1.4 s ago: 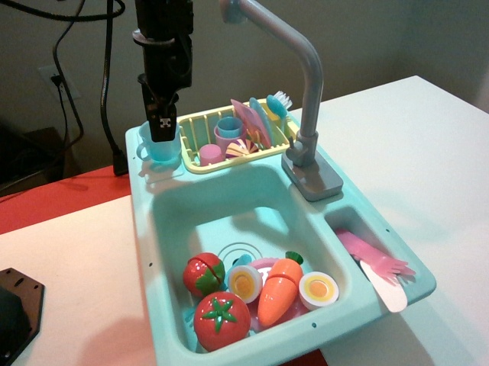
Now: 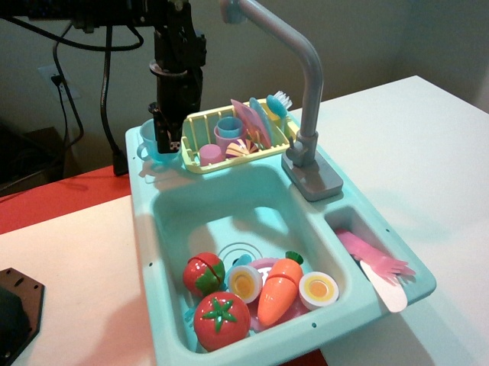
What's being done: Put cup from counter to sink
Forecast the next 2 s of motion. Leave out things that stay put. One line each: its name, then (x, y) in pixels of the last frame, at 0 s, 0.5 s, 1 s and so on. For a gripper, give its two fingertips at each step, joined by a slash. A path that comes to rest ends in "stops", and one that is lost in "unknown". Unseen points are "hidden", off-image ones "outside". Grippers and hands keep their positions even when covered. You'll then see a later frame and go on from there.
blue cup: (160, 143) (163, 131) (179, 135) (216, 163) (238, 180)
black gripper: (170, 153)/(164, 148) (172, 144)/(166, 139) (190, 152)/(183, 147) (233, 186)/(221, 179) (258, 207)/(244, 198)

